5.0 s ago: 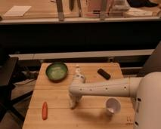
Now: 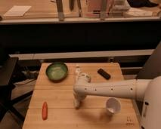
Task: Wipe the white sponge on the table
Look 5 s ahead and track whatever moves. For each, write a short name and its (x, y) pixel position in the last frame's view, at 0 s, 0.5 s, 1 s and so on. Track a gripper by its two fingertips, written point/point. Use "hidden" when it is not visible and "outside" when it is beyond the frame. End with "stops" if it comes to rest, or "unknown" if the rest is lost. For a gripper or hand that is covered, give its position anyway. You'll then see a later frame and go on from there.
white sponge: (77, 107) (77, 107) (76, 107) (76, 107) (75, 108) (75, 108) (75, 108) (74, 108) (74, 109) stops
robot's right gripper: (78, 100)/(76, 99) (82, 106)/(80, 105) (82, 109)/(80, 108) (82, 109)/(80, 108) (81, 109)/(80, 108) (79, 109)/(77, 108) (75, 108)/(73, 107) (74, 104)/(73, 103) (72, 103)/(71, 102) stops

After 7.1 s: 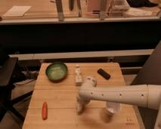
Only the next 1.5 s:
white sponge: (80, 112) (78, 116) (76, 112) (74, 110)
robot's right gripper: (80, 105)/(79, 104) (79, 108)/(77, 107) (77, 105)/(75, 104) (74, 103)/(72, 102)

